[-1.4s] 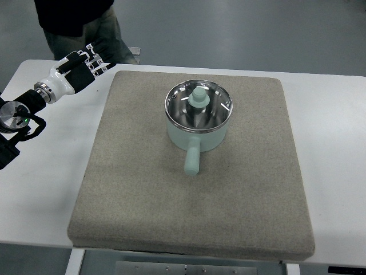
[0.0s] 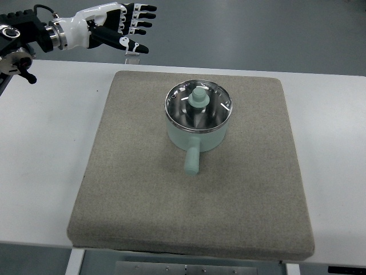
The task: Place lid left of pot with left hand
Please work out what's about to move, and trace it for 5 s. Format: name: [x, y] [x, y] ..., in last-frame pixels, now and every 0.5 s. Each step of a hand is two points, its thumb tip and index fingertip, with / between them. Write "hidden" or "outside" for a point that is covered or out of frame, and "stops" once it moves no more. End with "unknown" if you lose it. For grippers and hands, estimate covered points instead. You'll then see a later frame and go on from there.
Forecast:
white and black robot hand: [148, 50]/[156, 9] [159, 80]/[187, 46] [170, 104]/[211, 77] [179, 104]/[213, 82] [187, 103]/[215, 87] [190, 104]/[215, 89] [190, 101]/[209, 92] [192, 100]/[207, 93] [195, 100]/[209, 94] [195, 100]/[209, 94] [190, 93]/[204, 86]

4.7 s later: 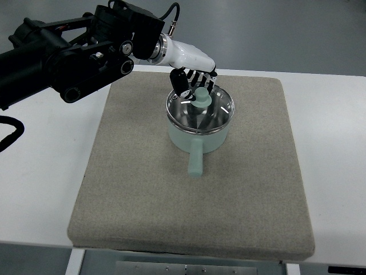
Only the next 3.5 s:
glass lid with mint green knob: [201, 105] [194, 95] [175, 97] [154, 102] [132, 107] [132, 111] stops
white and black robot hand: [194, 99]/[208, 93] [188, 89]/[201, 82] [169, 92]/[182, 85] [148, 98]/[159, 90] [126, 104]/[136, 95] [126, 107]/[141, 72] [124, 53]/[121, 24] [113, 34]/[107, 22]

